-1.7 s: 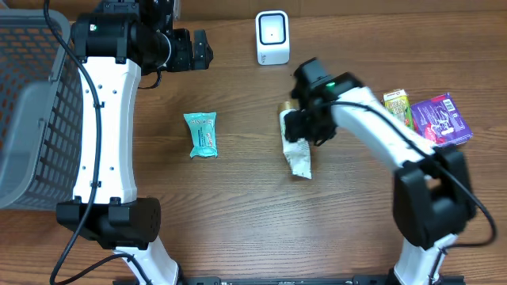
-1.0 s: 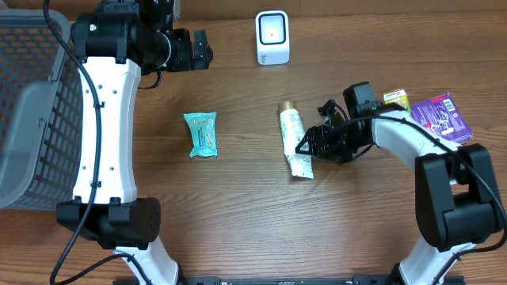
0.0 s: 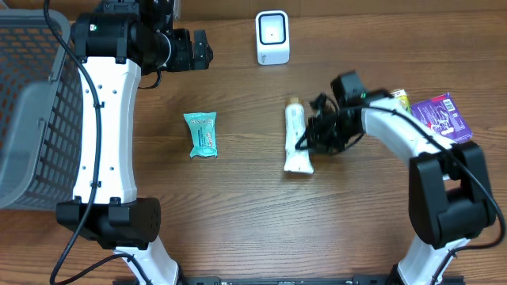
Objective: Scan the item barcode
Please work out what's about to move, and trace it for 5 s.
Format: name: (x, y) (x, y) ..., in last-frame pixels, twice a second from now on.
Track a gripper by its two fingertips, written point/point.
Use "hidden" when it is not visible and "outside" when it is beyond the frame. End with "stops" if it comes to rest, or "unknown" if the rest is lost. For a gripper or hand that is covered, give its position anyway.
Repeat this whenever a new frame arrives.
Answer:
white tube with gold cap: (296, 136) (302, 89) (307, 41) (307, 14) (298, 17) (288, 20) (288, 17) (288, 14) (289, 14) (290, 22) (307, 47)
robot's right gripper: (299, 153)/(300, 153) (307, 115)/(307, 115) (311, 112)/(311, 112) (331, 24)/(331, 24) (319, 13)/(319, 13) (305, 28)/(305, 28) (304, 29)/(304, 29) (308, 28)/(308, 28) (305, 19)/(305, 19) (310, 22)/(310, 22) (321, 32)/(321, 32)

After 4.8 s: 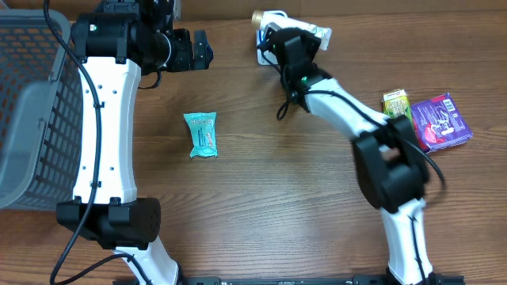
white tube with gold cap: (292, 28) (331, 75) (370, 123) (381, 126) stops
teal wipes packet: (202, 135) (202, 135) (202, 135) (202, 135) (202, 134) (202, 134) (203, 131) (208, 123) (208, 123) (207, 123) (246, 129)
robot's right gripper: (309, 35)/(309, 35) (364, 75)/(364, 75) (374, 139)/(374, 139) (365, 121)/(399, 122) (255, 94)/(282, 92) (206, 139)/(223, 135) (211, 148)/(216, 147) (222, 144)/(222, 144) (209, 128)/(228, 125) (209, 135)/(221, 132) (240, 141)/(242, 141)

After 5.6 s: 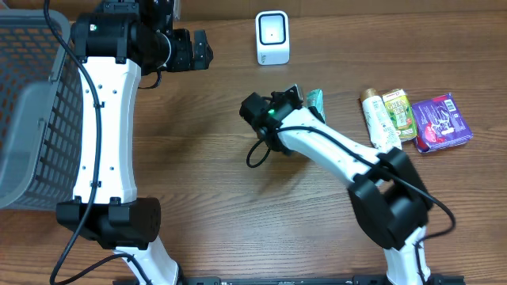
teal wipes packet: (314, 108) (301, 127) (287, 137) (286, 139) (286, 139) (286, 139) (284, 139) (285, 137) (285, 127) (292, 120) (290, 121)
robot's right gripper: (324, 124)/(325, 123) (303, 137)/(305, 135) (279, 166)/(285, 159) (309, 118)/(324, 113) (298, 134)/(323, 129) (291, 146)/(314, 141) (287, 146)/(298, 148) (296, 148)/(296, 148) (300, 130)/(303, 127) (301, 114)/(332, 102) (305, 123)/(329, 134)

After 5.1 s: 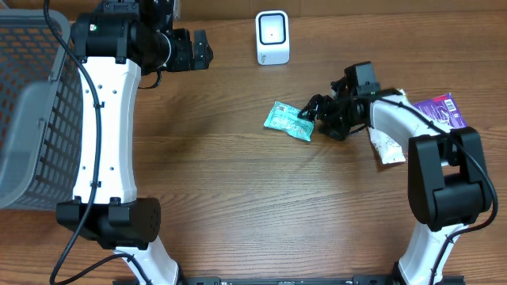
teal wipes packet: (289, 121) (289, 121) (290, 121) (301, 107) hidden hidden (289, 18) (284, 19) hidden (325, 84) (371, 116)
robot's right gripper: (299, 119)/(320, 131) (298, 128)/(303, 132) (306, 133)/(306, 133) (318, 111)/(319, 111) (345, 33)/(345, 33) (306, 13)/(306, 13) (293, 22)/(293, 22) (290, 20)/(290, 20) (293, 29)/(293, 29) (344, 90)/(344, 90) (402, 125)/(403, 125)

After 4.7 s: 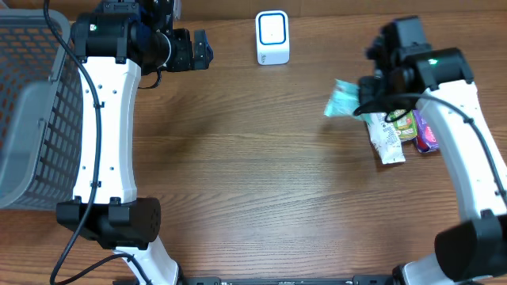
teal wipes packet: (351, 101) (381, 123) (342, 137) (326, 143) stops
robot's right gripper: (370, 106)/(370, 106) (401, 121)/(418, 124) (391, 97)/(412, 103) (309, 112)/(342, 110) (343, 122)/(389, 108) (378, 151)/(433, 139) (406, 112)/(465, 103) (380, 153)/(428, 145) (369, 165)/(413, 157) stops

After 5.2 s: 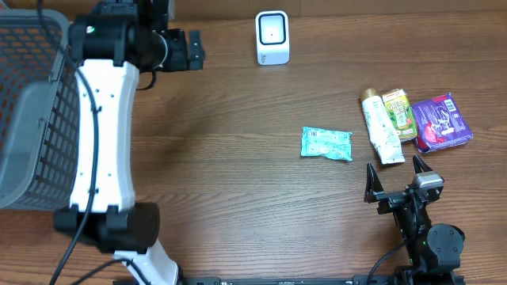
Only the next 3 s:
robot's left gripper: (154, 60)/(199, 53) (114, 62)/(172, 64) (144, 129)/(193, 141) (161, 161)/(203, 174) stops

